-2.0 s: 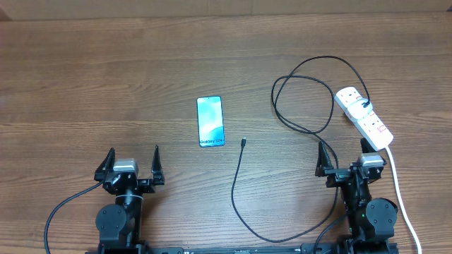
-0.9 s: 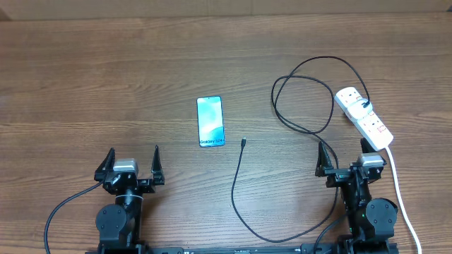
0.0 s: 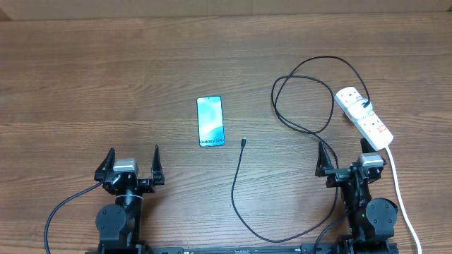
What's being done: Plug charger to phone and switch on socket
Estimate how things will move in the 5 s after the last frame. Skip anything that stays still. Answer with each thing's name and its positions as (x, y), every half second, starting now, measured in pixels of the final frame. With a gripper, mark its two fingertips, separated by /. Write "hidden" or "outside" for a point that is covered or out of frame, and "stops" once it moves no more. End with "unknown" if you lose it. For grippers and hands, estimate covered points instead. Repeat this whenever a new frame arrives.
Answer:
robot's left gripper: (115, 149)/(154, 148) (115, 149)/(154, 148) (115, 149)/(154, 148) (115, 149)/(154, 148) (115, 149)/(154, 148) (152, 143)/(181, 156) (120, 118)/(162, 130) (159, 80)/(195, 74) (186, 113)/(223, 107) (193, 107)/(228, 102) (194, 108)/(229, 103)

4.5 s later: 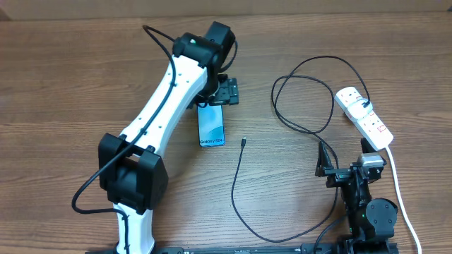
robot's left gripper: (193, 107)/(228, 102) (194, 108)/(229, 103) (192, 123)/(224, 119) (194, 121)/(225, 119) (194, 121)/(226, 117) (195, 119)/(226, 115) (195, 122)/(226, 118) (195, 124)/(225, 120) stops

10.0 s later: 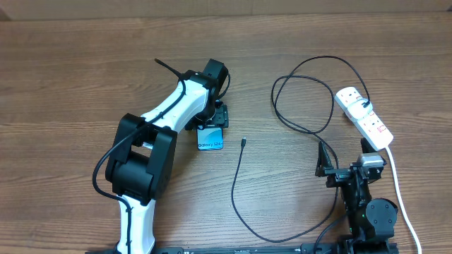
Galaxy phone with blue screen: (210, 125) (210, 125) (210, 125) (210, 126) (212, 121) (215, 108) (218, 92) (219, 83) stops
robot's left gripper: (197, 128)/(220, 126) (197, 128)/(219, 127) (198, 130)/(218, 128) (198, 129)/(218, 128) (201, 125)/(220, 119) (210, 116)/(223, 101) (214, 100)/(219, 81) (218, 91)/(219, 71) stops

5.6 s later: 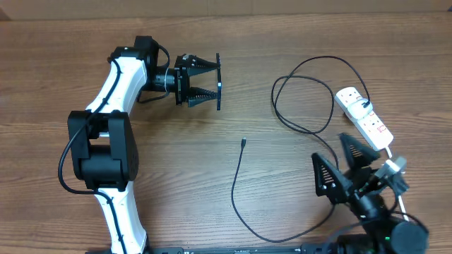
robot's right gripper: (317, 151)/(343, 133) (310, 125)/(342, 125) (315, 134)/(351, 142) (317, 118)/(352, 126) (307, 114)/(340, 119) (309, 113)/(343, 117) (264, 114)/(303, 112) (222, 100)/(262, 96) (202, 104)/(240, 97) (211, 91)/(245, 90) (208, 95)/(236, 93)

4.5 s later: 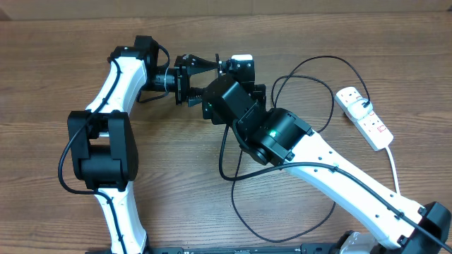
robot's right gripper: (211, 91)/(245, 90) (208, 95)/(236, 93) (210, 92)/(233, 91) (208, 93)/(230, 91) (206, 92)/(228, 89) (213, 90)/(232, 89) (211, 92)/(227, 91) stops

